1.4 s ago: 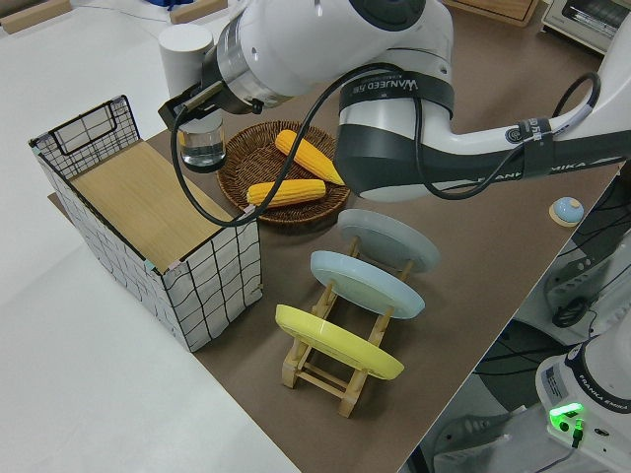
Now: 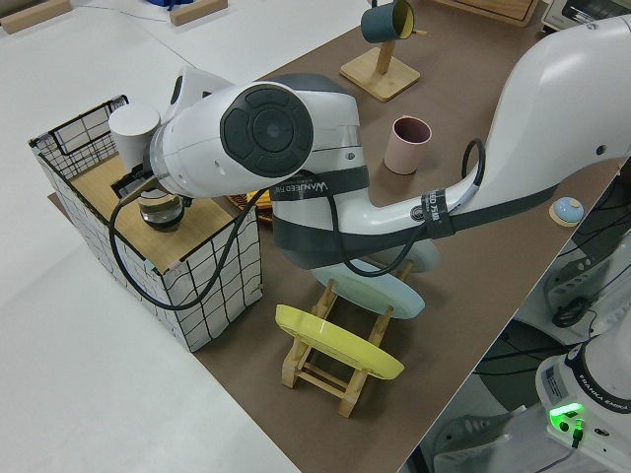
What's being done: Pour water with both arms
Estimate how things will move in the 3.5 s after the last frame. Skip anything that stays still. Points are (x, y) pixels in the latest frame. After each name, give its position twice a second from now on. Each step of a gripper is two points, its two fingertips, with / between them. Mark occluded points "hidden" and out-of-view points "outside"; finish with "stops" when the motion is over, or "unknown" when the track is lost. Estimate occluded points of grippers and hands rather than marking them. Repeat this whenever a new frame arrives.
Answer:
robot's left gripper: (163, 159)/(127, 180) (160, 166)/(123, 188) (162, 152)/(106, 183) (171, 154)/(114, 187) (210, 152)/(156, 189) (281, 110)/(230, 145) (373, 53)/(328, 76) (428, 30)/(385, 44)

